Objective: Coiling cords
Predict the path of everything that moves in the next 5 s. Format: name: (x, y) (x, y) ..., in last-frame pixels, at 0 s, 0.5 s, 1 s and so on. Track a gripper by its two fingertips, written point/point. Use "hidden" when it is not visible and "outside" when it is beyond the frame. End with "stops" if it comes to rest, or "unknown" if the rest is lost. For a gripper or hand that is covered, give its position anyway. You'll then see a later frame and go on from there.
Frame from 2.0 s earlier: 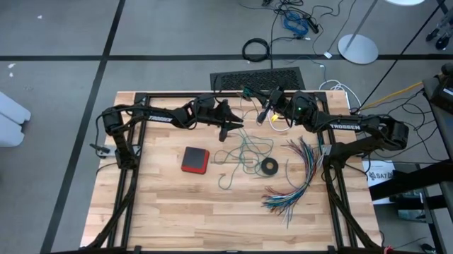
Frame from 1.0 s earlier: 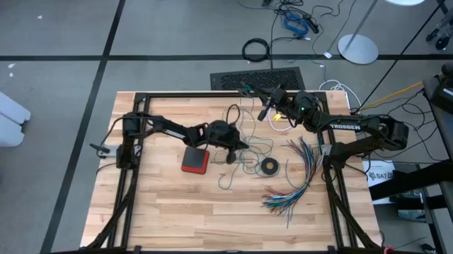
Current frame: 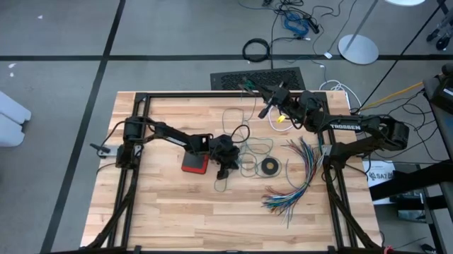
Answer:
black spool of green wire: (248, 85) (249, 85) (251, 85) (251, 87) (251, 88) (251, 89) (251, 90) (251, 92) (251, 93) (250, 95) (251, 97)
robot's left gripper: (233, 172)/(233, 173) (229, 183)/(227, 188) (226, 170)/(225, 179) (228, 148)/(227, 159) (247, 118)/(247, 132) (249, 116)/(247, 130) (254, 121)/(252, 131) (253, 120)/(252, 127) (251, 120)/(251, 120) (245, 103)/(245, 103) (242, 96)/(242, 96)
robot's right gripper: (255, 83)/(255, 83) (257, 84)/(257, 84) (260, 84)/(260, 84) (260, 84)/(260, 84) (259, 86)/(259, 86) (258, 87)/(258, 87) (258, 88)/(258, 88) (258, 89)/(258, 89) (258, 89)/(258, 89) (256, 92)/(256, 92) (257, 93)/(257, 93)

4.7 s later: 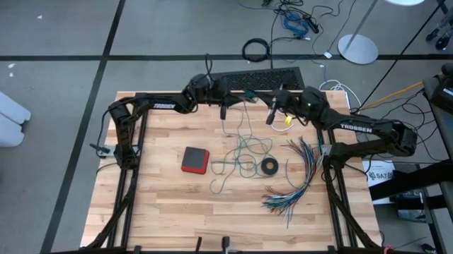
robot's left gripper: (244, 100)/(244, 100) (241, 96)/(241, 96) (237, 90)/(237, 90) (239, 91)/(239, 91) (246, 93)/(246, 93) (251, 98)/(251, 98) (255, 96)/(255, 96) (256, 99)/(256, 99) (256, 101)/(256, 101) (257, 105)/(257, 105) (254, 102)/(255, 105)

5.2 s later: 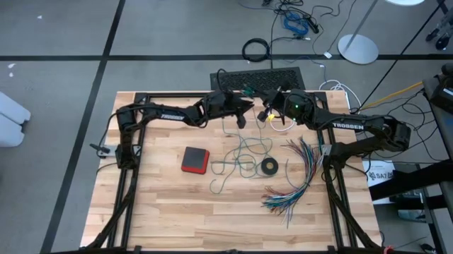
robot's left gripper: (253, 102)/(254, 105) (247, 102)/(248, 105) (246, 103)/(247, 105) (249, 117)/(249, 121) (253, 118)/(253, 125) (255, 122)/(254, 129) (258, 122)/(257, 129) (259, 125)/(258, 129) (257, 124)/(257, 127) (254, 116)/(254, 116) (246, 103)/(246, 103)

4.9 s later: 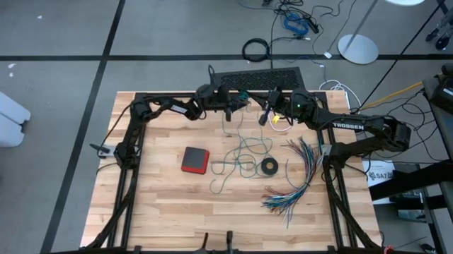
robot's left gripper: (247, 105)/(247, 105) (239, 94)/(239, 94) (230, 83)/(230, 83) (233, 90)/(233, 90) (235, 87)/(235, 87) (240, 95)/(240, 95) (243, 99)/(243, 99) (248, 104)/(248, 104) (246, 102)/(247, 102) (244, 103)/(245, 105) (241, 100)/(242, 104)
robot's right gripper: (250, 94)/(250, 94) (253, 94)/(253, 94) (253, 98)/(253, 98) (260, 93)/(260, 93) (257, 93)/(257, 93) (256, 89)/(256, 89) (251, 88)/(251, 88) (247, 90)/(247, 90) (246, 91)/(246, 91) (246, 93)/(246, 93) (245, 95)/(245, 95)

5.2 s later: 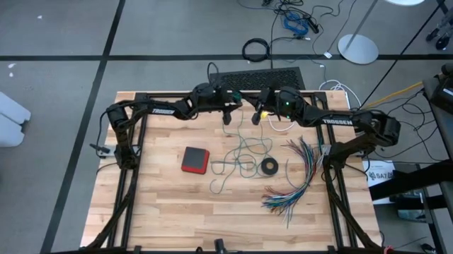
robot's left gripper: (240, 100)/(242, 105) (236, 99)/(237, 104) (240, 107)/(241, 112) (238, 112)/(239, 118) (240, 123)/(240, 129) (241, 122)/(241, 131) (243, 124)/(242, 133) (243, 123)/(243, 131) (243, 128)/(243, 132) (243, 127)/(243, 130) (232, 112)/(232, 112)

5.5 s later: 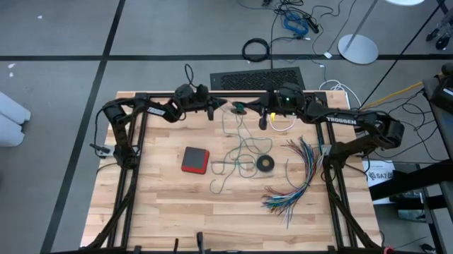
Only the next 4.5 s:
black spool of green wire: (239, 109) (241, 112) (243, 109) (243, 110) (245, 104) (244, 98) (243, 97) (241, 98) (237, 101) (233, 103)
robot's left gripper: (227, 101)/(227, 101) (225, 98)/(225, 98) (225, 99)/(225, 99) (226, 101)/(226, 101) (228, 102)/(228, 102) (232, 107)/(232, 107) (242, 110)/(242, 110) (244, 117)/(244, 117) stops
robot's right gripper: (245, 105)/(245, 105) (247, 107)/(247, 107) (249, 106)/(249, 106) (247, 108)/(247, 108) (249, 101)/(249, 101) (248, 96)/(248, 96) (248, 95)/(248, 95) (246, 97)/(246, 97) (242, 99)/(242, 99) (236, 102)/(236, 102)

